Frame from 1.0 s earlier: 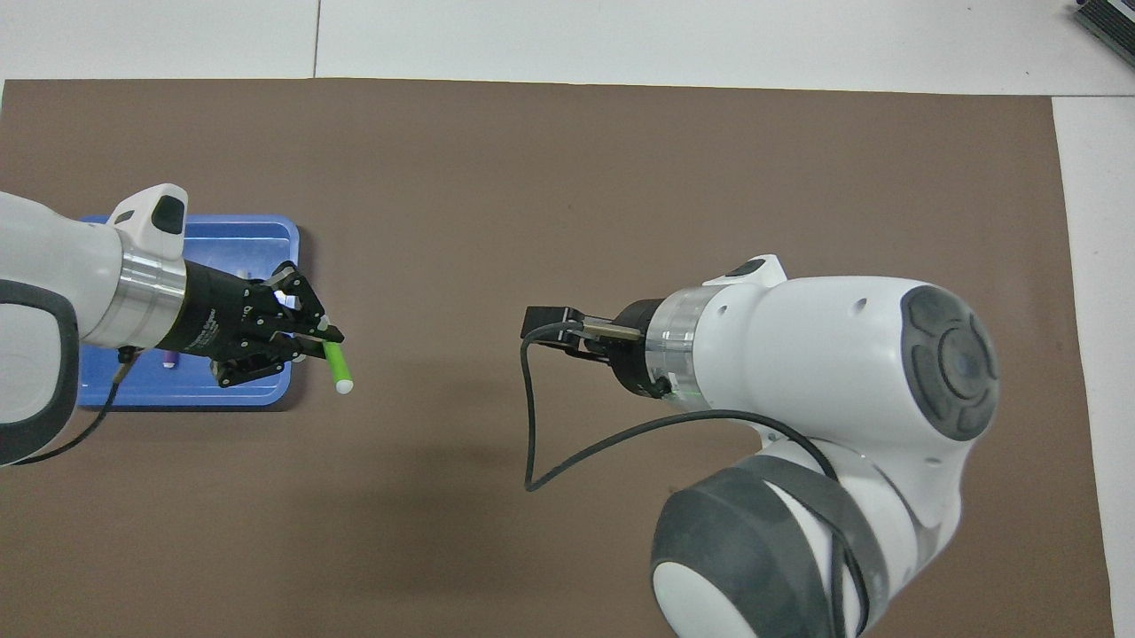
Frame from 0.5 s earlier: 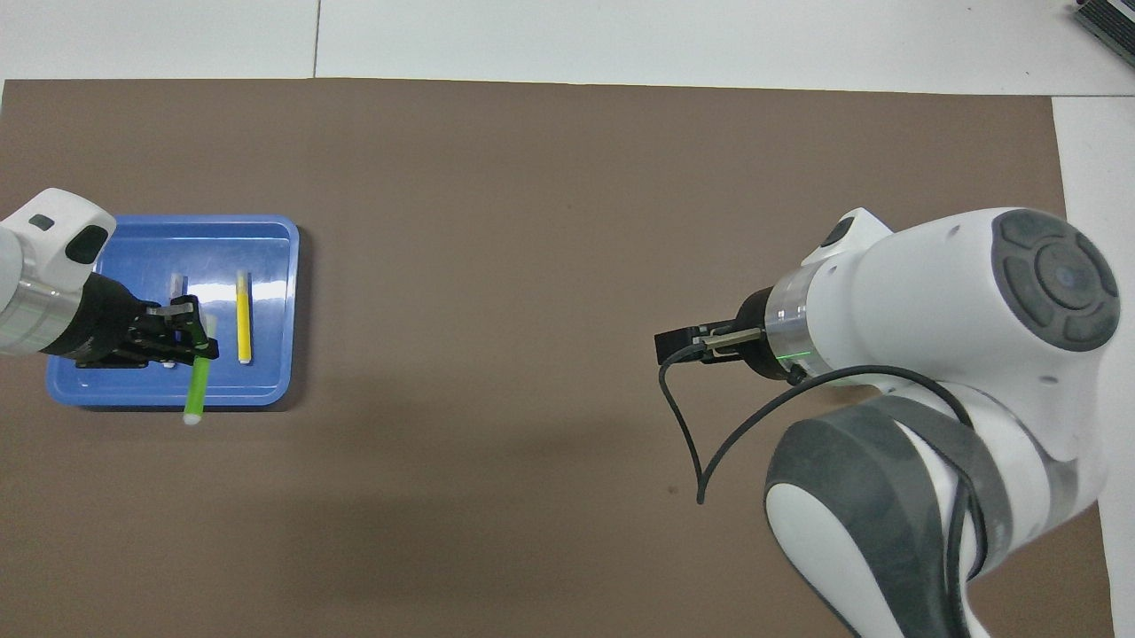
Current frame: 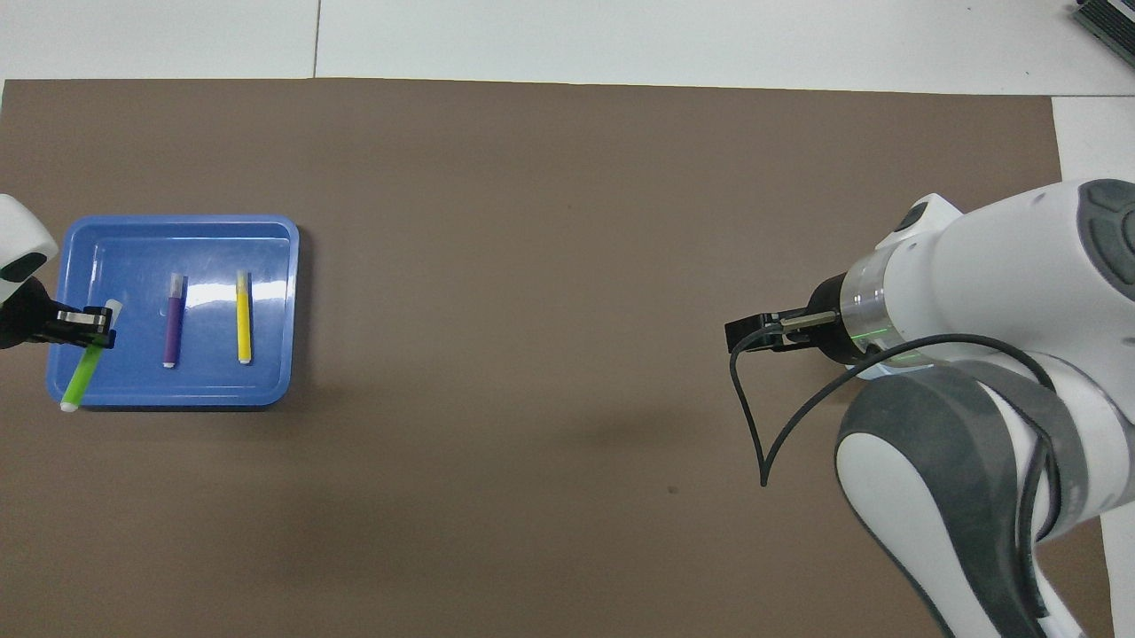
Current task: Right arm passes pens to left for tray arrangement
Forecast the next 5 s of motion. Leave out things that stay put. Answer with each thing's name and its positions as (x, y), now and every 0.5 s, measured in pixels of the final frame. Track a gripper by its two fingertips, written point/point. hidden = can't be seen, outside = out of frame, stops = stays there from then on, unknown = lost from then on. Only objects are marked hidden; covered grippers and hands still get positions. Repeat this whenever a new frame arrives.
green pen: (90, 356) (90, 341) (97, 332) (118, 327) stops
robot's left gripper: (104, 338)/(88, 338) (98, 320)/(83, 319) (106, 318)/(93, 317) (124, 311)/(111, 311) (133, 309)/(113, 308) (147, 303)/(80, 300) (109, 270)/(34, 270) (113, 239)/(27, 247) (128, 235)/(35, 241) (111, 281)/(8, 284) (113, 317)/(9, 321)
robot's right gripper: (813, 333)/(736, 340) (893, 297)/(808, 310) (913, 271)/(828, 284) (911, 287)/(826, 302) (930, 277)/(844, 289) (935, 278)/(848, 290) (956, 301)/(866, 312) (953, 301)/(865, 310) (980, 292)/(887, 299) (1027, 294)/(932, 296) (1025, 294)/(930, 296)

